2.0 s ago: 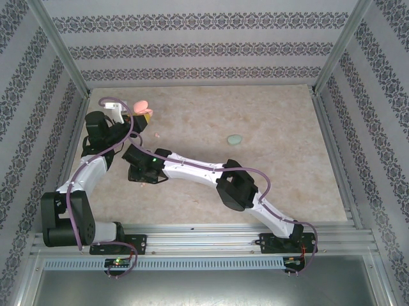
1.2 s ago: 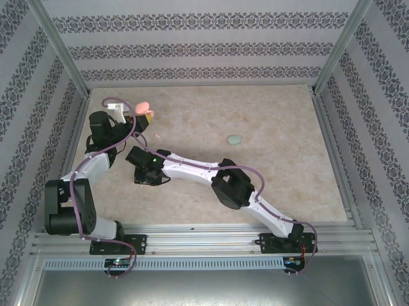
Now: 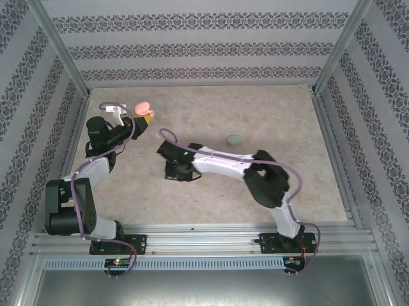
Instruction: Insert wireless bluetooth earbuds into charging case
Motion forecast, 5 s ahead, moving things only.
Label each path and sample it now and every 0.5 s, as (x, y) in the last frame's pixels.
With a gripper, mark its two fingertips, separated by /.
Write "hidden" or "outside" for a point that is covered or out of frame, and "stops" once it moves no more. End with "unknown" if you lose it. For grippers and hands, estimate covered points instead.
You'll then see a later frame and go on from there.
pink charging case: (144, 110) (166, 114) (180, 125) (181, 128) hidden hidden hidden hidden hidden hidden (141, 102)
robot's left gripper: (145, 115)/(149, 116) (171, 120)/(174, 124) (181, 129)/(184, 135) (180, 130)/(184, 136) (181, 131)/(184, 137) (181, 132)/(185, 138) (181, 132)/(185, 138) (182, 133)/(185, 138) (164, 120)/(167, 124) (144, 108)/(148, 110) (143, 108)/(147, 109)
robot's right gripper: (171, 177)/(172, 177) (194, 131)/(195, 131) (181, 125)/(183, 125) (177, 130)/(178, 130) (178, 130)/(180, 130) (177, 131)/(179, 131) (172, 133)/(181, 131) (169, 128)/(180, 128) (182, 119)/(191, 121) (170, 119)/(177, 120) (153, 128)/(161, 128)

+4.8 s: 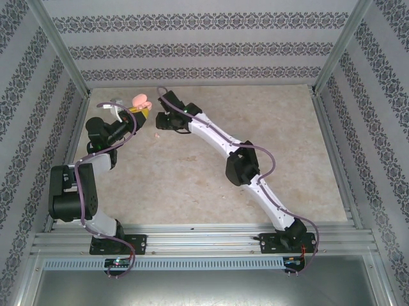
pink charging case: (142, 103) (141, 102) (139, 101) (139, 101) (139, 102) (152, 109) (164, 119) (174, 129) (178, 134) stops
pink earbud: (141, 106) (140, 106) (139, 105) (139, 105) (139, 106) (150, 113) (162, 122) (171, 132) (174, 136) stops
pink earbud: (157, 135) hidden hidden hidden hidden hidden hidden hidden (182, 136) hidden hidden
robot's left gripper: (142, 107)/(146, 109) (141, 108)/(145, 109) (140, 106)/(144, 107) (140, 106)/(144, 107) (140, 107)/(144, 108) (146, 112)/(149, 115) (167, 124)/(169, 127) (176, 133)/(178, 139) (177, 137)/(179, 142) stops
robot's right gripper: (157, 123)/(164, 123) (150, 127)/(159, 127) (152, 131)/(159, 131) (153, 134)/(157, 134) (164, 143)/(168, 143) (191, 159)/(195, 159) (195, 145)/(199, 145) (187, 129)/(189, 129) (179, 136)/(182, 135) stops

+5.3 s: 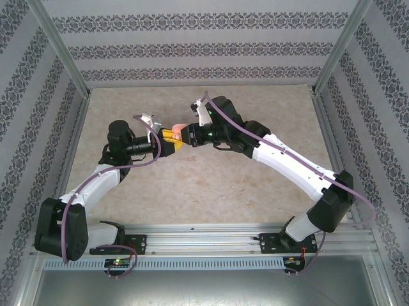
robot's right gripper: (179, 135)/(182, 134) (180, 133)/(183, 133) (179, 134)/(184, 133) (179, 134)/(184, 133) (179, 133)/(185, 132) (179, 131)/(187, 130) (180, 130)/(188, 129) (186, 126)/(193, 125) (185, 130)/(190, 130) (184, 133)/(190, 133) (183, 134)/(188, 133)

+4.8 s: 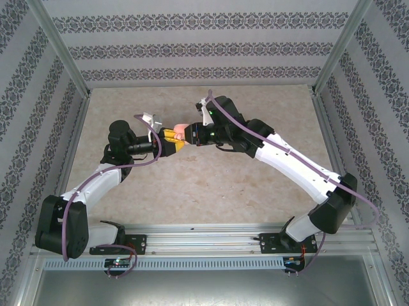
pink charging case: (183, 133) (182, 133) (182, 135) (183, 134) (184, 133) (185, 132) (185, 131) (186, 129) (185, 126) (182, 124) (181, 128)
robot's left gripper: (183, 137)/(184, 142) (182, 136)/(184, 142) (182, 138)/(184, 143) (183, 137)/(185, 142) (183, 137)/(185, 142) (184, 132)/(185, 138) (185, 132)/(186, 137) (185, 129)/(186, 133) (184, 125)/(186, 129) (182, 123)/(185, 129) (179, 123)/(184, 135)
robot's right gripper: (184, 134)/(189, 134) (182, 133)/(188, 133) (186, 132)/(195, 132) (183, 134)/(189, 135) (180, 133)/(188, 134) (193, 113)/(201, 114) (182, 117)/(191, 119) (182, 121)/(191, 126) (180, 122)/(186, 129) (180, 121)/(183, 127) (181, 123)/(182, 126)

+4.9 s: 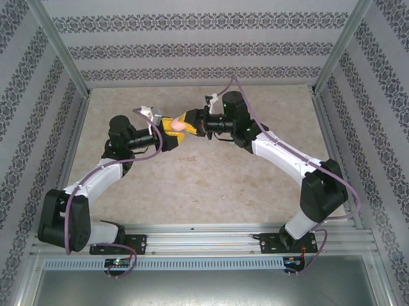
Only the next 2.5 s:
pink charging case: (178, 125) (193, 138) (194, 146) stops
robot's left gripper: (180, 123)/(185, 134) (167, 127)/(177, 139) (161, 138)/(172, 146) (153, 135)/(167, 141) (119, 134)/(143, 135) (117, 150)/(140, 150)
robot's right gripper: (180, 121)/(181, 124) (190, 134)/(193, 136) (189, 141)/(193, 144) (198, 133)/(210, 136) (257, 130)/(278, 136) (269, 141)/(291, 143)

